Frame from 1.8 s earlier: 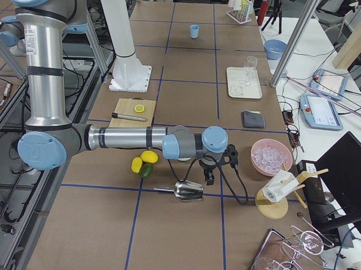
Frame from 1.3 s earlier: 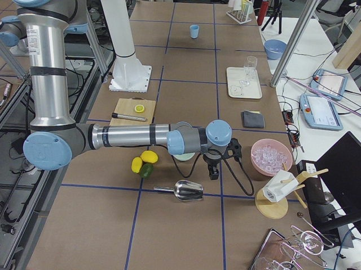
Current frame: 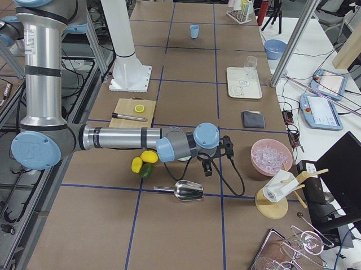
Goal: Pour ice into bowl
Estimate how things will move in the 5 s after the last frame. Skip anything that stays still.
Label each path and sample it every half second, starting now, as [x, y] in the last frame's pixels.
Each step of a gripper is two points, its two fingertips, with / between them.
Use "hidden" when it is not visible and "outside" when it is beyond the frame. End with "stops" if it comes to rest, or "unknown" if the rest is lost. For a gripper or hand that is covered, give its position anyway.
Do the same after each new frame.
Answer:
pale green bowl: [184, 152] [184, 152] [184, 152] [184, 152] [184, 152] [187, 142] [194, 124] [200, 106] [198, 86] [197, 72] [195, 68]
robot's right gripper: [202, 152]/[207, 170] [196, 148]/[199, 165] [190, 148]/[192, 165] [187, 149]/[188, 165] [185, 153]/[185, 166] [185, 159]/[185, 159] [189, 142]/[189, 143] [198, 115]/[198, 116] [198, 92]/[198, 92] [194, 74]/[194, 74] [191, 70]/[191, 71]

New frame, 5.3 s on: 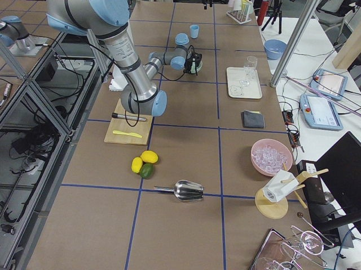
robot's left gripper: [210, 6]/[204, 9] [212, 6]/[206, 9] [212, 8]/[207, 12] [211, 9]/[206, 14] [203, 12]/[200, 17] [197, 12]/[195, 17] [193, 17]/[191, 23] [189, 22]/[188, 27] [189, 22]/[188, 27] [189, 25]/[188, 31] [190, 28]/[189, 34]
robot's right gripper: [190, 72]/[189, 73] [190, 70]/[189, 73] [193, 59]/[189, 70] [201, 66]/[196, 78] [207, 74]/[202, 87] [208, 79]/[203, 92] stops

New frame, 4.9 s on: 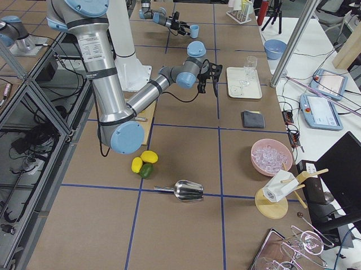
light blue cup: [194, 32] [194, 32] [194, 31] [195, 31] [196, 30] [196, 28] [197, 26] [196, 36] [195, 47] stops
robot's left gripper: [190, 27]/[189, 33] [191, 28]/[190, 34] [193, 29]/[193, 35] [196, 29]/[197, 35] [198, 29]/[198, 34] [200, 27]/[198, 31] [201, 26]/[198, 32] [201, 31]/[198, 39] [202, 44]/[197, 52] [202, 47]/[198, 54] [202, 46]/[200, 50]
robot's right gripper: [208, 79]/[204, 92] [208, 79]/[203, 92] [208, 78]/[204, 91] [208, 78]/[204, 91] [209, 78]/[204, 91] [209, 77]/[205, 90] [213, 79]/[208, 92] [213, 87]/[209, 100] [212, 94]/[207, 108] [211, 98]/[205, 111] [211, 99]/[205, 112]

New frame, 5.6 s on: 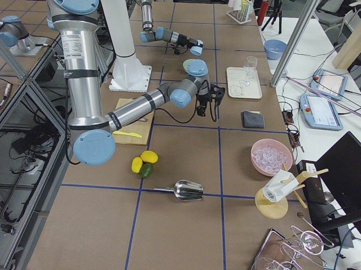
light blue cup: [197, 48] [197, 44] [197, 41] [197, 38] [197, 36] [197, 34] [196, 30] [196, 27] [196, 26] [198, 27] [199, 28]
robot's left gripper: [202, 45]/[201, 47] [203, 39]/[201, 44] [203, 34]/[201, 42] [203, 34]/[201, 43] [202, 33]/[200, 42] [201, 33]/[199, 40] [199, 26]/[198, 32] [198, 23]/[197, 29] [197, 26]/[196, 32] [200, 27]/[199, 32] [201, 27]/[201, 32]
robot's right gripper: [210, 102]/[204, 115] [210, 102]/[204, 115] [210, 100]/[204, 113] [210, 99]/[204, 113] [210, 99]/[204, 112] [209, 100]/[203, 113] [209, 97]/[204, 111] [210, 95]/[204, 109] stops

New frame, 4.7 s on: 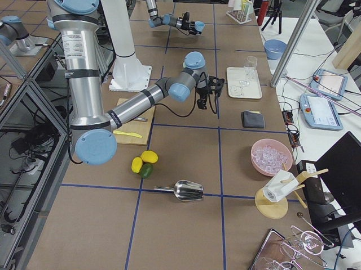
robot's left gripper: [201, 27]/[201, 32] [201, 28]/[201, 33] [201, 29]/[201, 34] [201, 29]/[201, 34] [200, 29]/[200, 36] [198, 27]/[197, 34] [194, 26]/[191, 33] [190, 24]/[185, 31] [194, 15]/[186, 22] [206, 6]/[200, 13] outside/[214, 5]
robot's right gripper: [210, 94]/[205, 108] [211, 93]/[205, 107] [211, 93]/[205, 107] [211, 93]/[205, 107] [211, 92]/[205, 106] [210, 92]/[205, 105] [210, 92]/[205, 106] [210, 92]/[205, 105] [211, 85]/[206, 99] [204, 75]/[198, 88] [192, 65]/[187, 77]

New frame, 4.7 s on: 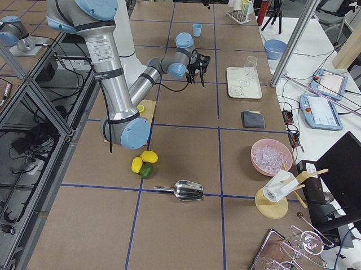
pale green bowl: [193, 66] [193, 66] [193, 66] [193, 65] [193, 65] [194, 64] [194, 64] [195, 64] [195, 85] [194, 107] [192, 130]
robot's left gripper: [214, 2]/[208, 9] outside/[216, 4] stops
robot's right gripper: [198, 70]/[194, 83] [189, 65]/[185, 75] [193, 61]/[189, 70] [195, 63]/[191, 71] [196, 62]/[192, 71] [195, 65]/[191, 73] [193, 68]/[191, 73] [191, 69]/[190, 70] [191, 84]/[191, 85] [192, 120]/[192, 121] [192, 143]/[192, 144]

